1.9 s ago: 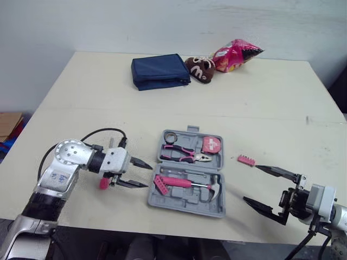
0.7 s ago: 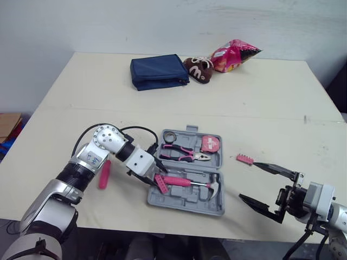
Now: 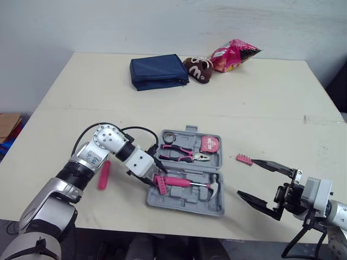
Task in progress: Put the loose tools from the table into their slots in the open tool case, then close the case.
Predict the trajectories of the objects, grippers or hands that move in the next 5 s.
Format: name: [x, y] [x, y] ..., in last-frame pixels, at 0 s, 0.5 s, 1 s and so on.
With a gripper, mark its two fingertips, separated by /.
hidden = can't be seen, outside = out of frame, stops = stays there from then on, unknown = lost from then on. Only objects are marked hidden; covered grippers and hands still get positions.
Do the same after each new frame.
left gripper: [168, 173]/[158, 186] [170, 180]/[160, 194] [165, 183]/[160, 193] [164, 183]/[160, 193] [164, 183]/[160, 193] [165, 183]/[163, 192] [168, 179]/[167, 194] [166, 174]/[165, 188] [163, 178]/[162, 182] [164, 181]/[162, 185] [165, 183]/[163, 186]
right gripper: [250, 160]/[237, 191] [250, 160]/[236, 191] [248, 158]/[234, 189] [246, 158]/[233, 189] [245, 158]/[232, 189] [245, 157]/[232, 189] [245, 157]/[232, 189] [244, 156]/[231, 188] [243, 154]/[231, 185] stops

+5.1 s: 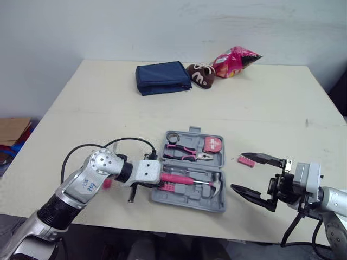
pink bit holder: [246, 161] [247, 161] [245, 160] [244, 159] [244, 159] [243, 158] [240, 157] [238, 156] [236, 159] [229, 170] [216, 183]
pink-handled screwdriver: [110, 166] [107, 165] [105, 166] [104, 167] [104, 166] [104, 166] [101, 168] [100, 168] [100, 168] [101, 167] [103, 166]
left gripper: [165, 184]/[163, 186] [122, 150]/[126, 167] [70, 154]/[85, 171] [102, 152]/[110, 177] [152, 157]/[149, 190] [162, 164]/[157, 198] [162, 165]/[157, 200] [161, 167]/[156, 201] [157, 167]/[152, 201] [152, 167]/[148, 201] [153, 170]/[150, 204]
right gripper: [241, 154]/[230, 185] [294, 165]/[279, 194] outside [282, 165]/[267, 185] [268, 158]/[255, 177] [253, 152]/[244, 170] [248, 150]/[240, 168] [243, 151]/[237, 165] [237, 156]/[235, 164] [230, 165]/[229, 176] [217, 176]/[216, 189]

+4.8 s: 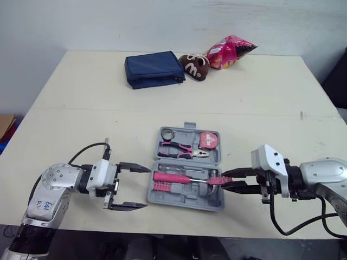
pink bit holder: [221, 180] [210, 186] [197, 189] [189, 189] stops
left gripper: [151, 171]/[147, 205] [157, 167]/[154, 201] [158, 167]/[157, 201] [156, 167]/[155, 202] [155, 169]/[155, 203] [153, 167]/[153, 200] [147, 166]/[148, 198] [126, 156]/[132, 184] [51, 153]/[68, 173] [54, 161]/[75, 173] [80, 170]/[103, 176]
right gripper: [221, 174]/[221, 186] [210, 180]/[208, 192] [197, 183]/[195, 194] [189, 182]/[187, 193] [188, 179]/[186, 198] [191, 178]/[191, 190] [193, 185]/[194, 190] [211, 172]/[212, 176] [312, 166]/[300, 189] [300, 159]/[289, 189] [255, 150]/[248, 185]

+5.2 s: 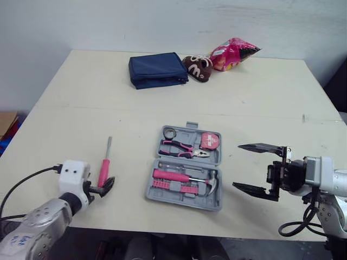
pink-handled screwdriver: [105, 165] [118, 153] [166, 183] [182, 198] stops
left gripper: [90, 173]/[114, 177] [109, 158]/[120, 162] [155, 177]/[154, 188] [168, 187]/[166, 201] [170, 185]/[169, 198] [179, 177]/[174, 201] [177, 189]/[173, 198] [181, 195]/[179, 199] [162, 174]/[161, 177] [152, 161]/[152, 164] [152, 160]/[152, 162]
right gripper: [237, 146]/[232, 184] [240, 149]/[233, 184] [255, 159]/[247, 192] [262, 172]/[256, 205] [264, 177]/[258, 211] [266, 176]/[259, 210] [266, 173]/[257, 205] [264, 167]/[254, 199] [263, 164]/[250, 189] [241, 168]/[235, 177] [226, 170]/[225, 172]

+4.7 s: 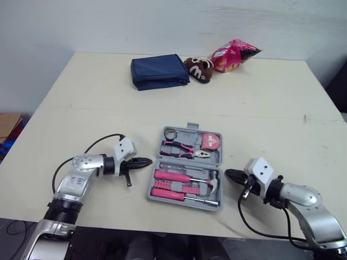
pink bit holder: [163, 185] [162, 186] [162, 186] [162, 187] [162, 186] [161, 186] [160, 185] [166, 174] [171, 175] hidden hidden
pink bit holder: [190, 190] [190, 190] [190, 191] [190, 191] [190, 191] [190, 190] [188, 190] [193, 177] [199, 176] hidden hidden
pink-handled screwdriver: [182, 197] [182, 198] [182, 199] [182, 199] [182, 199] [181, 198] [180, 198] [185, 184] [192, 184] hidden hidden
grey plastic tool case: [188, 169] [187, 169] [187, 170] [187, 170] [187, 169] [187, 168] [186, 168] [192, 152] [198, 160] [197, 167] [195, 171]
left gripper: [152, 160]/[152, 162] [152, 159]/[152, 161] [152, 158]/[151, 160] [153, 155]/[153, 158] [156, 150]/[156, 152] [159, 145]/[159, 147] [161, 142]/[160, 145] [161, 130]/[161, 133] [159, 140]/[161, 146] [162, 143]/[164, 148] [167, 143]/[166, 146]
right gripper: [226, 171]/[225, 173] [226, 169]/[225, 171] [227, 167]/[225, 169] [224, 163]/[223, 166] [219, 156]/[218, 158] [214, 150]/[214, 153] [213, 149]/[213, 152] [222, 135]/[222, 139] [235, 144]/[227, 148] [231, 169]/[225, 173] [222, 198]/[221, 201]

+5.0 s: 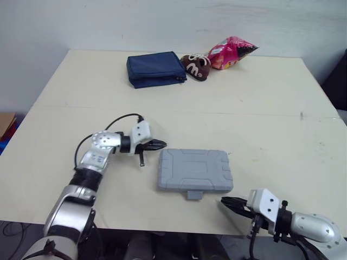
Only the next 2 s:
grey plastic tool case: [195, 171] [195, 164] [193, 157] [190, 157] [185, 157]
left gripper: [167, 143]/[166, 146] [165, 141]/[164, 144] [174, 141]/[174, 144] [201, 150]/[200, 153] [203, 153]/[201, 155]
right gripper: [222, 198]/[221, 201] [226, 179]/[225, 182] [227, 164]/[226, 167] [214, 166]/[213, 168] [204, 163]/[203, 166]

